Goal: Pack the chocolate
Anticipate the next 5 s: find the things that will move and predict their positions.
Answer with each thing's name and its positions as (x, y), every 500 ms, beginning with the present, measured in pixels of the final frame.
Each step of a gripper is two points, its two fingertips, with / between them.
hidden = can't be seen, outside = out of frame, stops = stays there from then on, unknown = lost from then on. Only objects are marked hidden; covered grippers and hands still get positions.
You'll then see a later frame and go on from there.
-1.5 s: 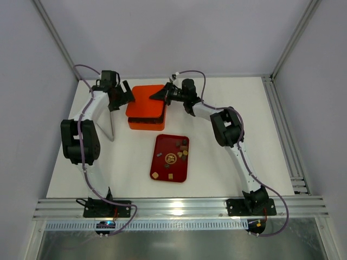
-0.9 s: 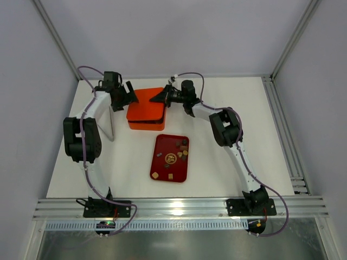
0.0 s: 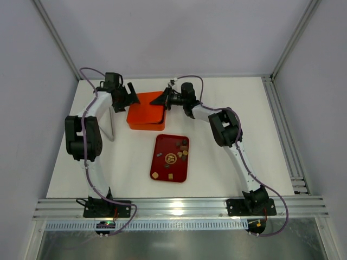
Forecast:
orange box lid: (146, 108) (147, 109) (147, 109) (148, 109) (150, 110) (151, 110) (152, 109) (154, 109) stops
orange box base: (147, 114) (147, 114) (147, 114) (148, 114) (150, 114) (151, 114) (152, 114) (154, 114) stops
robot's left gripper: (127, 109)/(140, 103) (128, 111)/(141, 104) (129, 110)/(142, 104) (130, 110)/(144, 104) (133, 110)/(146, 104) (134, 110)/(147, 104) (135, 109)/(148, 104) (137, 109)/(150, 104) (140, 107)/(154, 102) stops
robot's right gripper: (150, 104)/(150, 105) (153, 104)/(154, 106) (159, 105)/(159, 107) (162, 106)/(162, 108) (165, 106)/(166, 108) (168, 106)/(168, 109) (171, 108)/(171, 110) (172, 109)/(173, 112) (173, 109)/(175, 115) (172, 111)/(176, 116) (170, 114)/(174, 118)

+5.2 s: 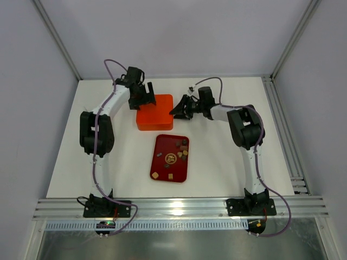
robot's right gripper: (170, 114)/(174, 117) (170, 115)/(173, 117) (168, 116)/(172, 118) (166, 123)/(171, 124) (167, 123)/(171, 125) (167, 123)/(175, 126) (174, 96)/(182, 100) (169, 96)/(177, 100) (166, 98)/(173, 100) stops

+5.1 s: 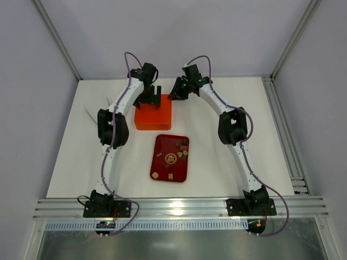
orange box lid: (153, 109) (153, 109) (157, 112) (158, 111) (159, 109) (159, 108) (159, 108) (161, 109) (164, 110) (168, 111) (170, 111)
orange box base: (153, 113) (153, 113) (157, 116) (158, 116) (159, 113) (159, 112) (159, 112) (161, 113) (164, 114) (168, 115) (170, 115)
robot's left gripper: (142, 109)/(158, 110) (145, 110)/(161, 111) (153, 113)/(168, 116) (153, 113)/(169, 114) (141, 104)/(157, 103) (136, 95)/(151, 90) (140, 98)/(153, 93) (145, 99)/(158, 94) (150, 101)/(163, 97) (153, 104)/(167, 101) (153, 104)/(167, 102)
robot's right gripper: (168, 98)/(171, 99) (168, 99)/(171, 101) (172, 105)/(175, 106) (175, 110)/(180, 111) (175, 103)/(179, 105) (175, 102)/(183, 104) (173, 92)/(182, 96) (171, 94)/(180, 98) (174, 100)/(183, 103) (179, 98)/(186, 101) (183, 97)/(189, 100)

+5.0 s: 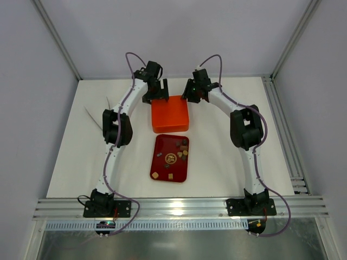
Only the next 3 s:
robot's left gripper: (153, 104)/(167, 102) (152, 104)/(167, 102) (153, 104)/(167, 103) (153, 104)/(167, 103) (150, 101)/(165, 99) (137, 92)/(155, 89) (125, 120)/(143, 117)
robot's right gripper: (183, 98)/(188, 100) (184, 96)/(188, 97) (184, 98)/(187, 98) (182, 99)/(188, 99) (184, 95)/(193, 96) (195, 80)/(212, 82) (214, 108)/(232, 110)

